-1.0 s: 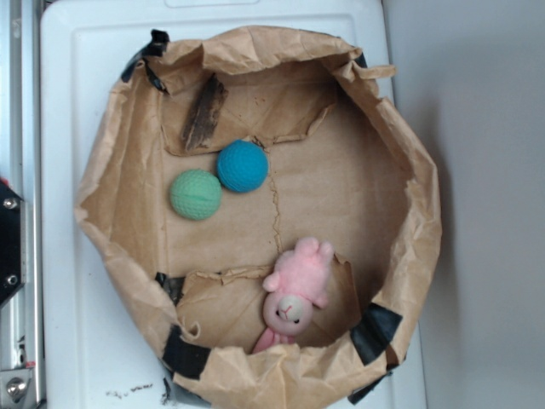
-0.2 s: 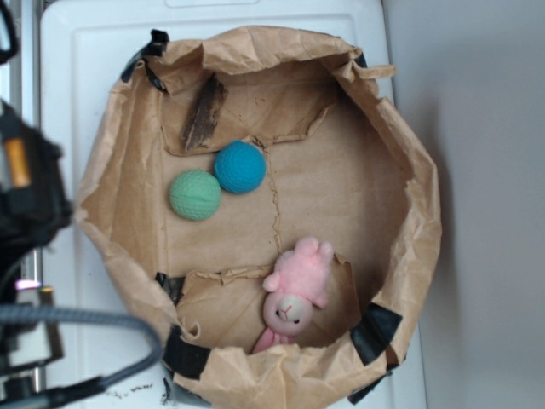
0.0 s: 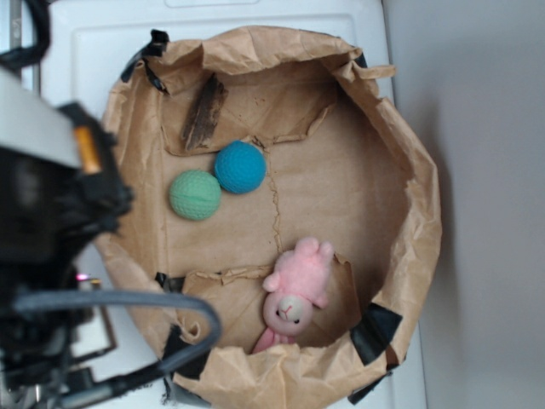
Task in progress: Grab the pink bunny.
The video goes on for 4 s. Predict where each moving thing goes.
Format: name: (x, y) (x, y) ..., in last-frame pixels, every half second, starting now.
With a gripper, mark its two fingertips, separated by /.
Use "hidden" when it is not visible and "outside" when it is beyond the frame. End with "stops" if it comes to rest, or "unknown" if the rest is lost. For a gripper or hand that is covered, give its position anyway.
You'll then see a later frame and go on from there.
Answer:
pink plush bunny: (295, 295) (295, 295) (295, 295) (295, 295) (295, 295) (295, 295) (295, 295) (311, 293) (308, 295)
black robot gripper: (21, 247)/(0, 251) (302, 116)/(248, 74) (362, 94)/(302, 43) (342, 131)/(288, 82) (323, 168)/(274, 121) (312, 231)/(262, 190) (303, 298)/(252, 264) (320, 322)/(271, 290) (313, 320)/(281, 294)

